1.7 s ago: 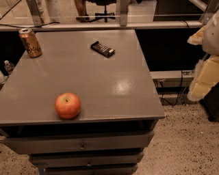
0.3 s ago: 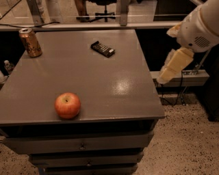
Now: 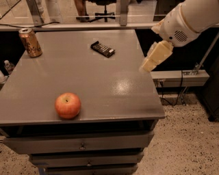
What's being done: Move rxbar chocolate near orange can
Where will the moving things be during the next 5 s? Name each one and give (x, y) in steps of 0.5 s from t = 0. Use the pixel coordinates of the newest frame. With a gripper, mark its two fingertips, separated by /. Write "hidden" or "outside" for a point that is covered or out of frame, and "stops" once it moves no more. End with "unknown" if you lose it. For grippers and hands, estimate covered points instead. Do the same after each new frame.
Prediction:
black chocolate rxbar: (103, 49) (103, 49) (103, 49) (103, 49) (103, 49) (103, 49) (103, 49) (103, 49) (103, 49) (101, 50) (92, 45)
robot gripper: (142, 71)/(152, 29) (115, 65)/(128, 27) (106, 64)/(120, 26) (100, 66)/(116, 30) (95, 65)/(112, 34) (94, 62)/(111, 36) (94, 61)/(111, 39) (95, 60)/(109, 42) (95, 57)/(104, 45) (96, 54)/(101, 48) (90, 48)/(93, 43)

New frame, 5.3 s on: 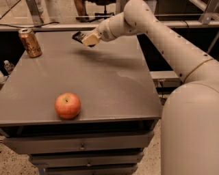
black chocolate rxbar: (84, 39) (72, 34) (68, 35) (61, 38) (54, 41) (51, 45) (51, 50) (50, 50) (48, 49) (48, 51) (52, 56)
robot gripper: (83, 42)/(86, 38) (72, 38)/(75, 33) (68, 39)/(71, 33) (61, 41)/(64, 36) (54, 44)/(56, 39) (50, 48)/(52, 43) (50, 53)/(53, 48) (49, 52)/(51, 47) (48, 52)/(50, 47) (46, 53)/(50, 44) (44, 57)/(53, 36)

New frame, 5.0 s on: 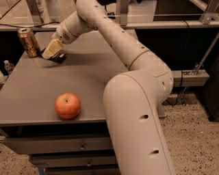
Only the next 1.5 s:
robot gripper: (44, 57)/(53, 36) (48, 56)/(59, 32) (60, 49)/(72, 23) (76, 35)/(89, 7)

